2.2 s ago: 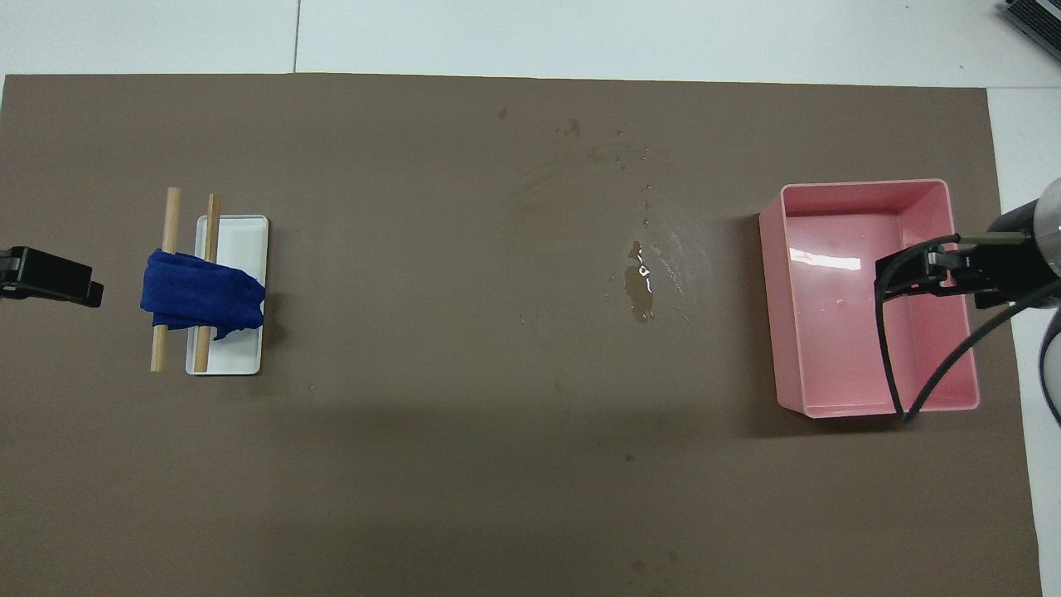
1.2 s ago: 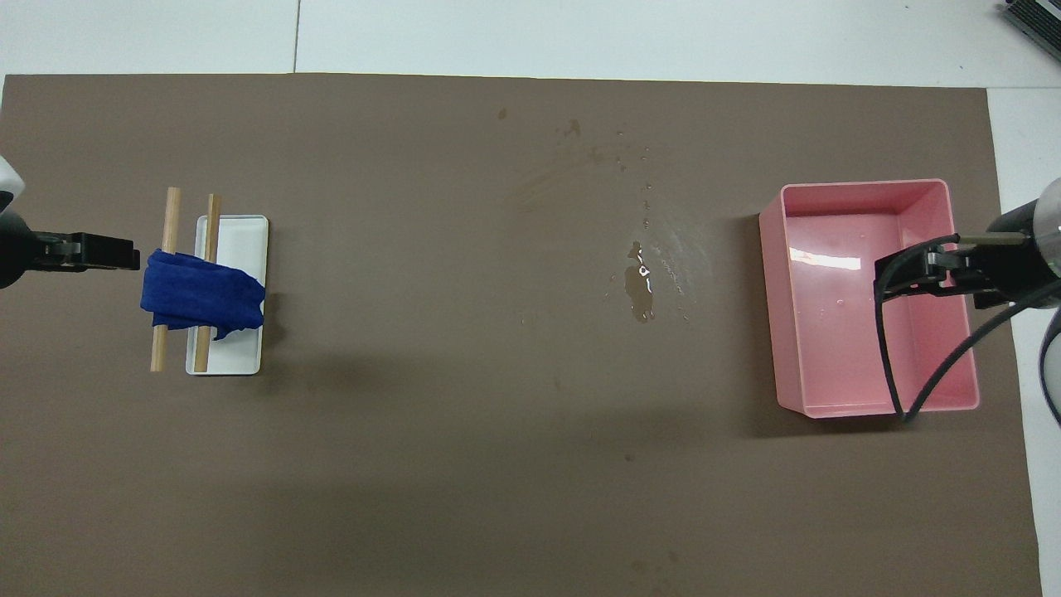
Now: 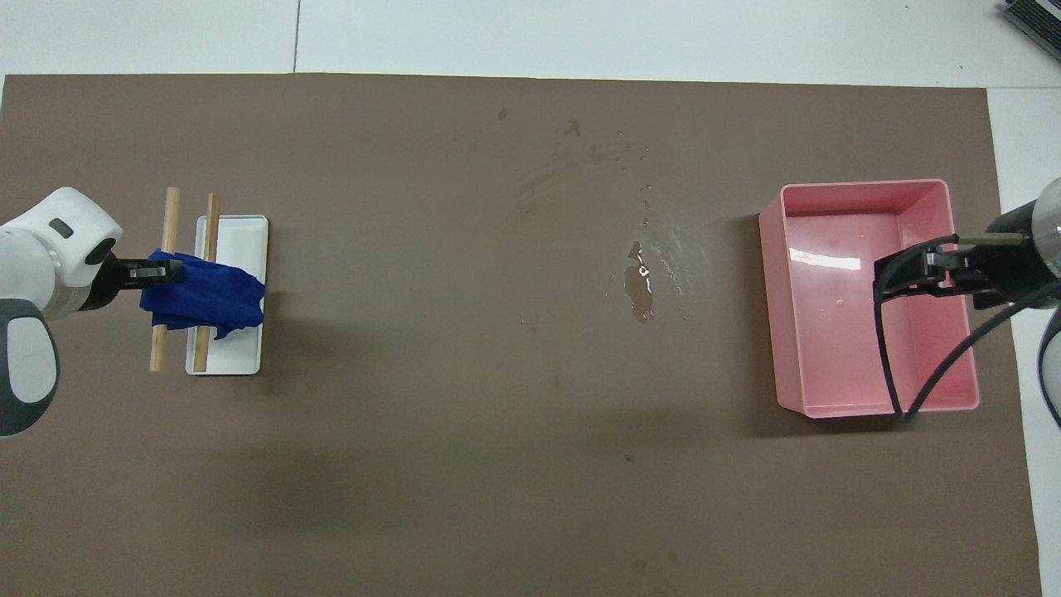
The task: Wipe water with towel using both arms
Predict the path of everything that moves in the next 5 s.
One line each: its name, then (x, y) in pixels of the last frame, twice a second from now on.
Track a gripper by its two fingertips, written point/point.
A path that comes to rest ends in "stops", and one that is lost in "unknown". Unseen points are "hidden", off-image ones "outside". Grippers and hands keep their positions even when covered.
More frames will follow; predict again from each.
blue towel: (202, 294) (200, 290) (185, 287) (321, 298) (535, 325) (604, 318) (614, 298) (613, 281) (602, 276) (604, 258) (614, 236)
robot's left gripper: (176, 270)/(137, 273) (160, 267)/(148, 268) (142, 265)/(130, 267) (283, 265)/(273, 271) (526, 303)/(519, 312) (575, 294)/(572, 305) (593, 267)/(594, 281) (584, 248)/(587, 261) (583, 245)/(586, 259) (581, 240)/(586, 261) (486, 181)/(507, 266)
robot's right gripper: (975, 298)/(880, 291) (974, 299)/(880, 292) (974, 299)/(880, 292) (961, 300)/(869, 293) (858, 296)/(776, 266) (759, 315)/(700, 251) (692, 318)/(665, 241) (643, 323)/(632, 249) (618, 280)/(615, 255) (618, 265)/(615, 251) (635, 224)/(630, 212)

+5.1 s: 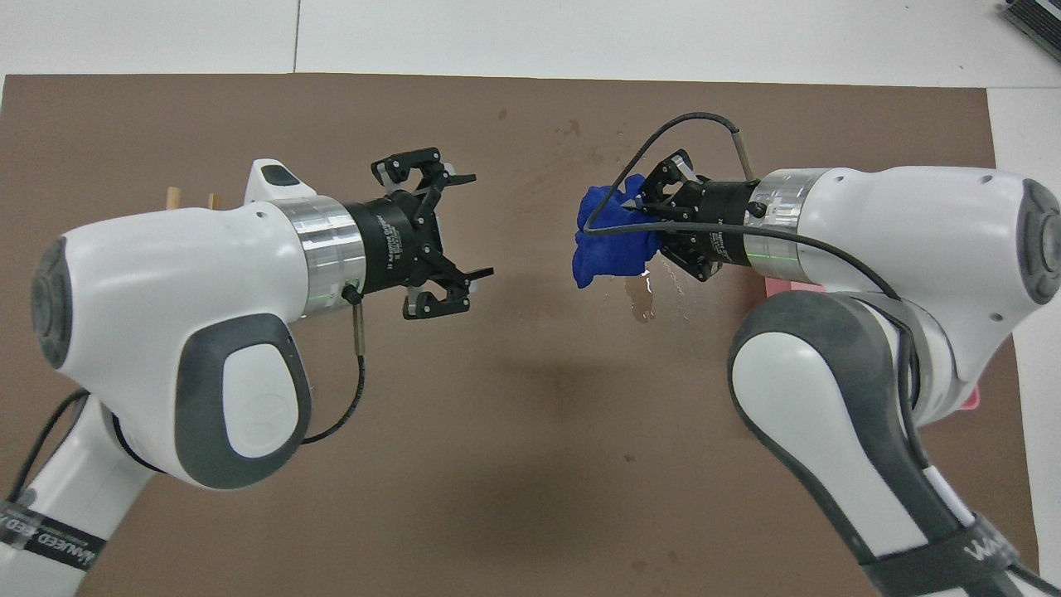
blue towel: (615, 234) (628, 200) (634, 240) (640, 309) (660, 349) (705, 357) (778, 353) (850, 355) (850, 371) (834, 370) (834, 370)
robot's left gripper: (465, 177)/(483, 262) (383, 184)/(357, 258) (261, 231)/(192, 263) (172, 298)/(87, 289) (137, 303)/(45, 294) (136, 299)/(44, 290) (141, 299)/(49, 290) (132, 299)/(40, 291) stops
robot's right gripper: (638, 218)/(633, 206) (648, 185)/(642, 176) (654, 224)/(647, 217) (658, 310)/(650, 303) (679, 347)/(671, 340) (707, 363)/(699, 356) (808, 332)/(797, 325) (872, 337)/(861, 331) (871, 367)/(856, 360) (929, 347)/(864, 323) (979, 284)/(893, 270)

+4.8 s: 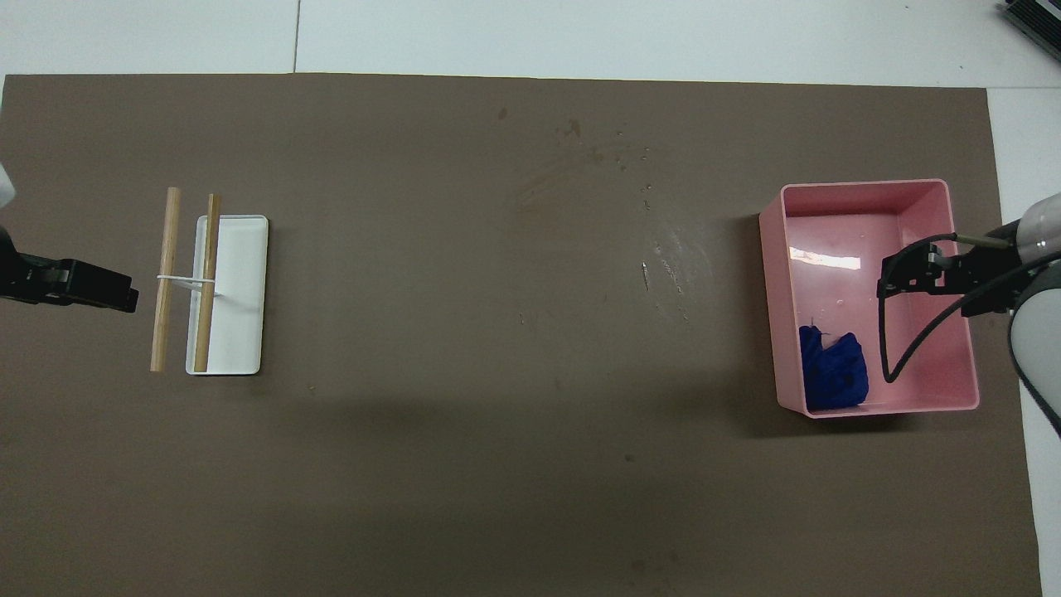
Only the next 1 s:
robot's right gripper: (965, 307)/(885, 289) (1011, 274)/(917, 260) (1020, 293)/(922, 284)

